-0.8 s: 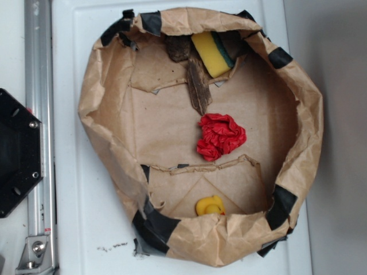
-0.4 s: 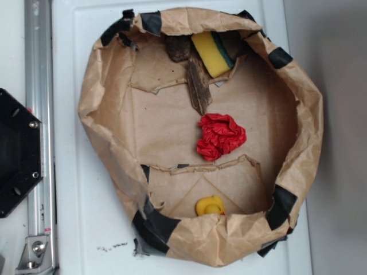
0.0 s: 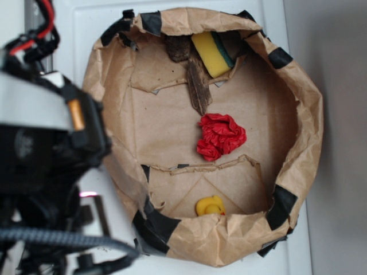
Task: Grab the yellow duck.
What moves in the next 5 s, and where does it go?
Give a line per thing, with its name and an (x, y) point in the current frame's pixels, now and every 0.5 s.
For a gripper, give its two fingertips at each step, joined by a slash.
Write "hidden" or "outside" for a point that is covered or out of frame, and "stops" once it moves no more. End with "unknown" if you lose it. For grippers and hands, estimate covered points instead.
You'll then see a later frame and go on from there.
black robot gripper: (92, 265)/(57, 166) (174, 217)/(140, 135) (208, 208)/(172, 132) (218, 209)/(181, 133) (217, 208)/(183, 135) (218, 212)/(186, 145) (220, 222)/(190, 158) (226, 230)/(197, 169) (238, 256)/(210, 192) (245, 269)/(220, 210) (239, 261)/(225, 229)

